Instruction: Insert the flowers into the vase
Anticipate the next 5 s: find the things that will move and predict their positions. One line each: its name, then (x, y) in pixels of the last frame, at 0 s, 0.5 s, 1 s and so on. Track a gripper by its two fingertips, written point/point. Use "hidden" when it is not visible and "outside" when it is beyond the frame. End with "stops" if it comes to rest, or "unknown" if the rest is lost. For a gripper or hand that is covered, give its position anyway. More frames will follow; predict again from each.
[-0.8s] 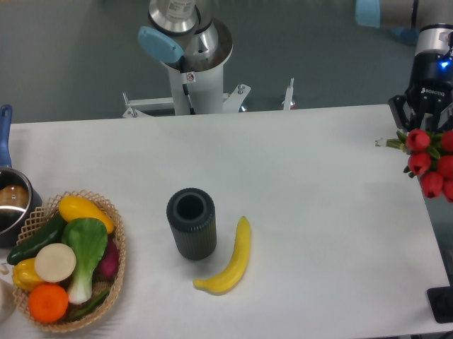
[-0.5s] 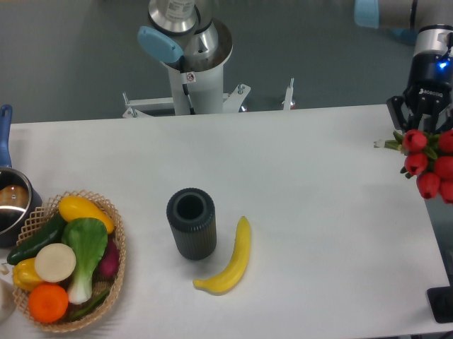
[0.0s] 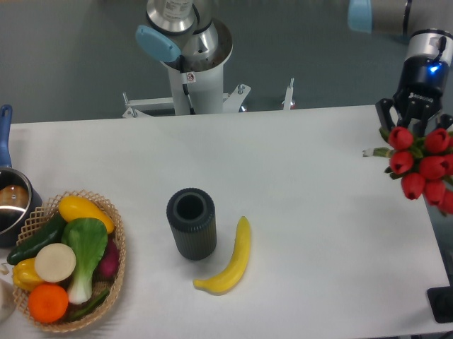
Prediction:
red tulip bouquet: (421, 164) (347, 184) (273, 203) (225, 164) (203, 160) (181, 156) (173, 161) (173, 173) (170, 179) (169, 182) (171, 185)
gripper: (413, 160)/(398, 156) (356, 191)/(341, 184) (280, 206)/(267, 196) (244, 186)/(231, 175) (204, 166)/(192, 154) (187, 171)/(176, 158) (189, 185)/(178, 173) (188, 194)/(178, 182) (186, 199)/(176, 187) stops

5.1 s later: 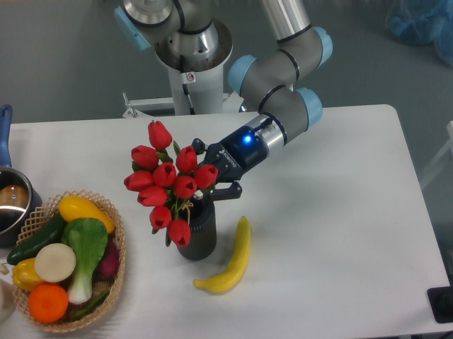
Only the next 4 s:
red tulip bouquet: (172, 185) (175, 191) (183, 197) (184, 200) (181, 203) (178, 206) stops
gripper: (184, 200)/(174, 189) (185, 207)/(176, 195) (193, 211)/(184, 200) (194, 213)/(185, 202) (195, 215)/(183, 200) (205, 216)/(186, 195) (242, 207)/(209, 178) (315, 181)/(275, 162) (383, 139)/(336, 131)

